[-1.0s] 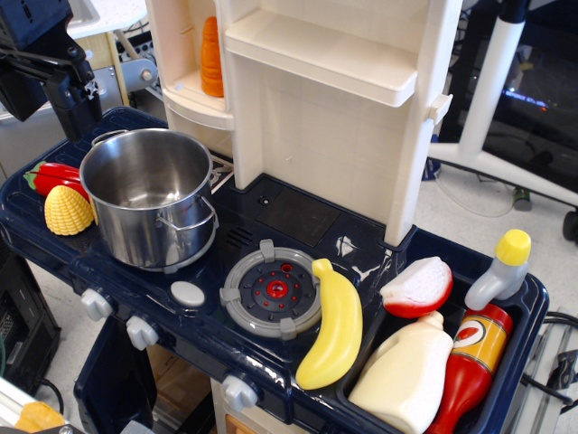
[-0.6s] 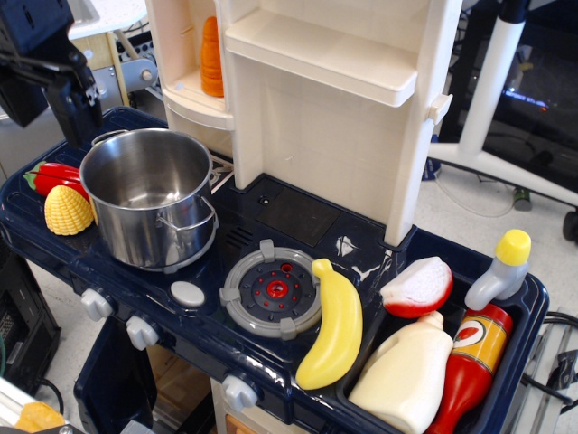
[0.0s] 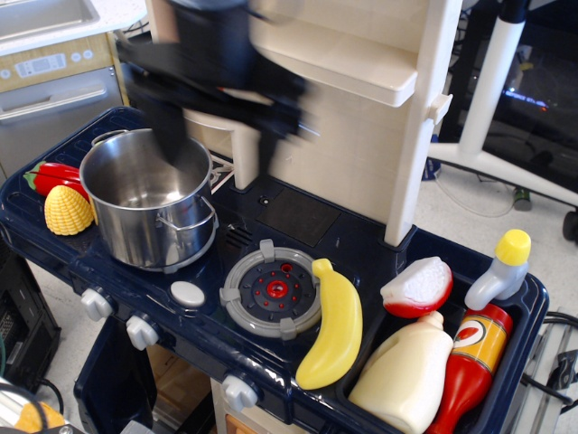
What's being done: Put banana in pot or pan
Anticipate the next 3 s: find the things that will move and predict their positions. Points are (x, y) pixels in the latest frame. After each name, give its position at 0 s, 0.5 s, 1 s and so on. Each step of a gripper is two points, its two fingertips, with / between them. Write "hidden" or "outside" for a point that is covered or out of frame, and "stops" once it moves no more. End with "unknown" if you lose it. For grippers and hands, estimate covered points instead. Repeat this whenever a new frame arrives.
yellow toy banana: (334, 327) (334, 327) (334, 327) (346, 304) (347, 303) (294, 245) (262, 211)
black robot gripper: (172, 162)/(264, 178) (247, 256)/(341, 271) (264, 302)/(346, 322) (276, 320)/(352, 356) (283, 331)/(350, 366) (232, 279)/(293, 302) (202, 248)/(259, 264)

